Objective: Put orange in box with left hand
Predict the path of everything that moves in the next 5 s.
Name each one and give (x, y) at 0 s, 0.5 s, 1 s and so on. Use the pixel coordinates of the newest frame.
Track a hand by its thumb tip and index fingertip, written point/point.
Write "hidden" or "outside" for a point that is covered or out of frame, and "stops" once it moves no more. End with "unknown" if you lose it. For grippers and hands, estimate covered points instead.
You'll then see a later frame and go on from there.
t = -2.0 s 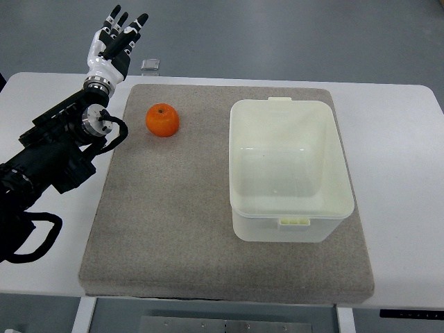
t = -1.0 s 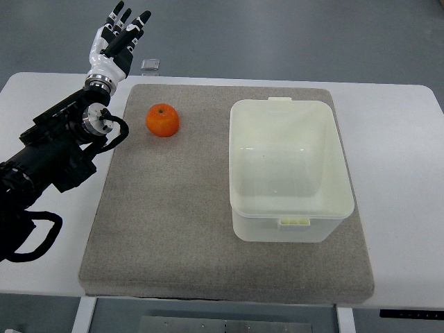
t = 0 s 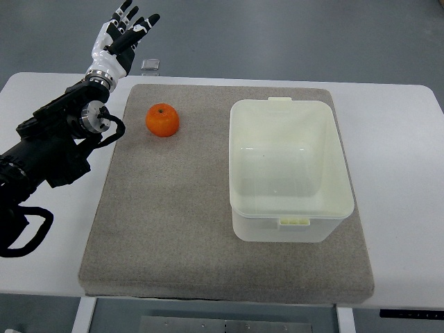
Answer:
black and white robot hand: (158, 15)/(130, 0) (162, 58)/(159, 32) (166, 101)/(187, 65) (141, 131)/(183, 99) (144, 128)/(185, 96) (146, 138)/(186, 108) (145, 143)/(185, 112) (145, 144)/(184, 113) (146, 144)/(182, 116) (150, 144)/(176, 124) (158, 140)/(182, 119)

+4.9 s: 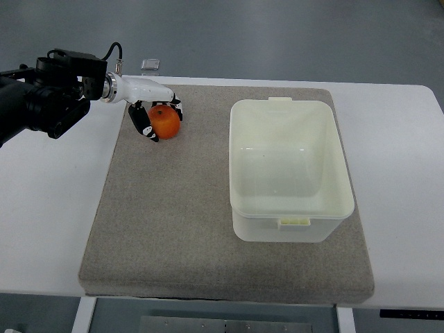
orange: (163, 122) (167, 119) (190, 118) (194, 87) (222, 86) (250, 92) (268, 126) (279, 147) (284, 157) (286, 158) (284, 187)
black and white robot hand: (157, 141)/(181, 120) (163, 138)/(185, 116) (186, 139)/(209, 114) (191, 110)/(214, 81) (215, 111)/(248, 82) (238, 119)/(279, 91) (254, 150)/(296, 129) (264, 169)/(305, 151) (269, 179)/(310, 161) (271, 180)/(316, 160) (272, 173)/(330, 143)

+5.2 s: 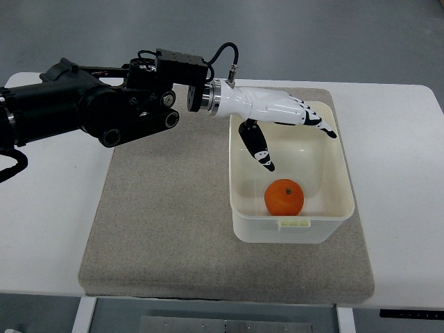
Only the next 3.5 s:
black and white robot hand: (273, 170)/(335, 137) (272, 84)/(320, 23) (250, 26)/(265, 0) (224, 6)/(205, 0) (203, 34)/(177, 1) (183, 27)/(156, 2) (163, 19)/(136, 3) (144, 12)/(116, 3)

